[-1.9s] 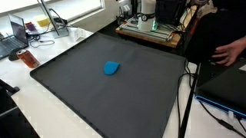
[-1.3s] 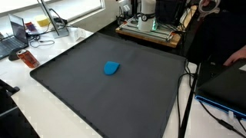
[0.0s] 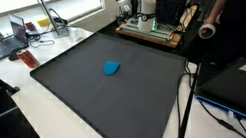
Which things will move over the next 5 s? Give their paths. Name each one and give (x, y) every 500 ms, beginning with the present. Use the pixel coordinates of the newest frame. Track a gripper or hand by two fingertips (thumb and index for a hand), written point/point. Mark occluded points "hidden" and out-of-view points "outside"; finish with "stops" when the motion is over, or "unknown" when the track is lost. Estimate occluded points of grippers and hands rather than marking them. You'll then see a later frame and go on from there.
foam brush with wooden handle: hidden (208, 54) (188, 38) (158, 15) (150, 10) (147, 9) (144, 8) (145, 6) (148, 3) (149, 2) (179, 10)
white VR controller: (208, 30) (220, 9) hidden hidden hidden hidden hidden hidden hidden hidden hidden
hand on the left: (206, 30)/(201, 33) (216, 10)/(210, 15) outside outside outside outside outside outside outside outside outside
hand on the right: outside (214, 50)/(213, 53) (193, 38)/(192, 40) (162, 19)/(160, 21) (155, 16)/(152, 17) (152, 14)/(150, 16) (149, 12)/(146, 14) (150, 9)/(147, 11) (153, 7)/(150, 8) (154, 6)/(151, 7) (182, 13)/(179, 15)
gripper: outside/(131, 4) outside/(131, 4) outside/(131, 4) outside/(131, 4) (118, 0)/(131, 4) (123, 2)/(139, 2) outside outside outside outside outside

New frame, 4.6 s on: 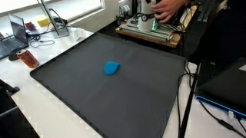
foam brush with wooden handle: (150, 2) (186, 12) (182, 9) (180, 6) (180, 6) (179, 6) (172, 5) (159, 6) (141, 7) (138, 10) (129, 23)
hand on the right: (154, 5)/(151, 7) (189, 15)/(186, 17) (185, 6)/(182, 8) (183, 0)/(180, 1) (184, 0)/(181, 1) (184, 0)/(181, 1) outside outside outside outside outside
gripper: outside outside outside outside outside outside outside outside (136, 6)/(139, 6) (136, 7)/(139, 7) (126, 20)/(129, 20)

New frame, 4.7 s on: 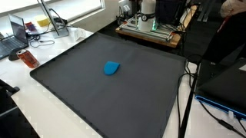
foam brush with wooden handle: (136, 13) (123, 32) (114, 44) (109, 52) (108, 57) (111, 60) (116, 63) (120, 65) (120, 66) (119, 66) (118, 63)
gripper: (134, 11)/(136, 11) (121, 28)/(123, 29) (113, 41)/(116, 42) (108, 49)/(110, 50) (108, 54)/(109, 56) (112, 57)/(113, 58) (117, 61)/(119, 62) (122, 63)/(123, 65) (122, 63)/(122, 65) (122, 65)/(122, 67) (120, 61)/(121, 64)

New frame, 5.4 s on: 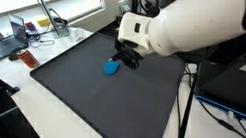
foam brush with wooden handle: (115, 58) (106, 51) (98, 44) (95, 35) (95, 31) (94, 35) (93, 42) (92, 47) (92, 50) (92, 53) (93, 55)
white VR controller: hidden hidden hidden hidden hidden (200, 5) (196, 8) (193, 11) hidden hidden hidden
hand on the left: outside outside outside outside outside (199, 3)/(194, 9) (197, 5)/(192, 13) (196, 8)/(191, 15) outside outside outside
gripper: (116, 55)/(117, 58) (107, 47)/(109, 50) (98, 40)/(100, 42) (93, 31)/(95, 32) (92, 28)/(94, 28) (93, 32)/(94, 32) (92, 42)/(93, 41) (91, 47)/(92, 46) (91, 51)/(92, 50) (92, 55)/(93, 54) (93, 55)/(93, 54)

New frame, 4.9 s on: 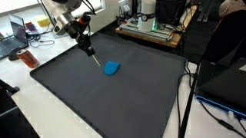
foam brush with wooden handle: (93, 55) (92, 55) (94, 54) (96, 53) (98, 53) (102, 51) (107, 50) (110, 50) (110, 51) (108, 52) (106, 52)
gripper: (93, 55)/(93, 54) (92, 55)/(93, 55) (94, 54)/(94, 53) (95, 53)/(96, 52) (98, 52)/(99, 51) (100, 48)/(101, 48) (103, 46)/(104, 46) (109, 48)/(111, 48) (110, 50)/(112, 50) (110, 52)/(112, 52) (106, 50)/(107, 50)

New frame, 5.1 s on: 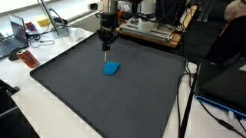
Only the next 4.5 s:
foam brush with wooden handle: (106, 51) (110, 50) (113, 51) (112, 56) (111, 61) (111, 64) (111, 64) (110, 62) (111, 58) (111, 55)
gripper: (106, 49)/(107, 50) (111, 47)/(112, 47) (114, 48)/(116, 49) (112, 53)/(114, 54) (111, 60)/(113, 61) (111, 63)/(113, 64) (110, 62)/(112, 63) (110, 60)/(112, 61) (110, 55)/(112, 56) (110, 52)/(112, 53)

